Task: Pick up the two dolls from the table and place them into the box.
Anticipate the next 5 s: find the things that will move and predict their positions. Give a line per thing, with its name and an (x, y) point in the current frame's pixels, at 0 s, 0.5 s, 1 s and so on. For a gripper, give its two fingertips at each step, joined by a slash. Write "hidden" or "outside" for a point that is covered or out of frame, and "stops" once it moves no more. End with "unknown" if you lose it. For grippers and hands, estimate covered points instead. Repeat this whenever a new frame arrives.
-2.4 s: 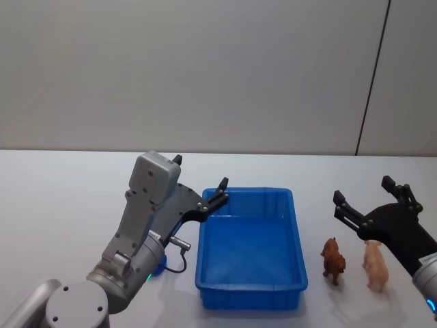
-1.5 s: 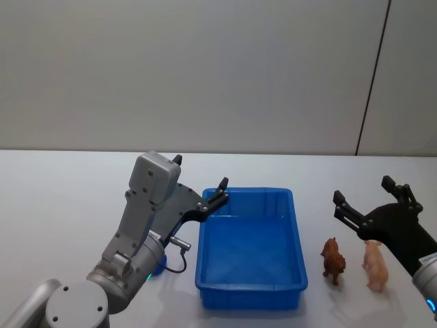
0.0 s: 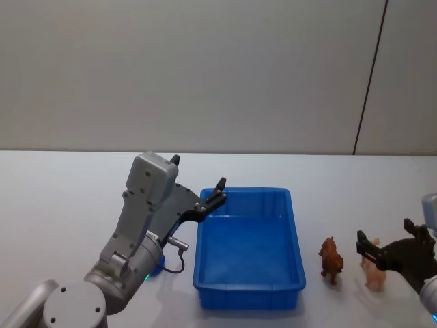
pink toy pig: (374, 265) (374, 265) (374, 265) (376, 264) (377, 263) (364, 241) (347, 215) (315, 196) (264, 216) (240, 282) (240, 282)
robot's right gripper: (360, 239)/(404, 227) (359, 251)/(401, 240) (355, 263)/(396, 252) (354, 270)/(391, 262) (362, 271)/(383, 268) (365, 255)/(381, 253) (348, 221)/(364, 218) (304, 208)/(319, 201) (256, 225)/(271, 215) (240, 231)/(270, 210) (271, 217)/(308, 197)

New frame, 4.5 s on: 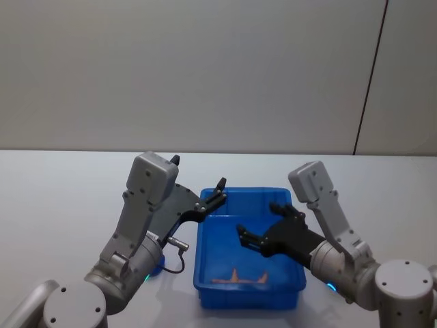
brown toy lion: hidden (332, 260) (332, 260) (332, 260) (332, 260) (333, 259) (333, 249) (327, 227) (301, 244) (275, 261) (274, 261)
robot's right gripper: (240, 231)/(270, 210) (271, 217)/(308, 197) (301, 230)/(338, 212) (314, 253)/(352, 237) (316, 273)/(353, 258) (321, 268)/(344, 260) (325, 258)/(341, 253) (318, 224)/(335, 218) (280, 204)/(296, 196) (251, 211)/(280, 196) (268, 207)/(305, 188)

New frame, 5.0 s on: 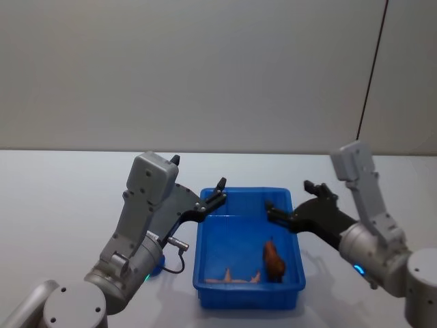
small blue toy: (152, 260) (152, 260) (152, 260) (152, 260) (152, 260) (152, 260) (152, 260) (149, 257) (145, 255) (145, 234) (178, 198)
robot's left gripper: (175, 155)/(219, 176) (175, 155)/(219, 176) (165, 165)/(208, 186) (144, 200)/(186, 218) (131, 226)/(170, 242) (128, 237)/(164, 253) (130, 241)/(164, 258) (135, 244)/(160, 258) (137, 246)/(153, 255) (137, 228)/(150, 235) (168, 187)/(179, 194)
robot's right gripper: (268, 207)/(305, 188) (295, 214)/(331, 194) (303, 216)/(339, 195) (305, 217)/(342, 196) stops

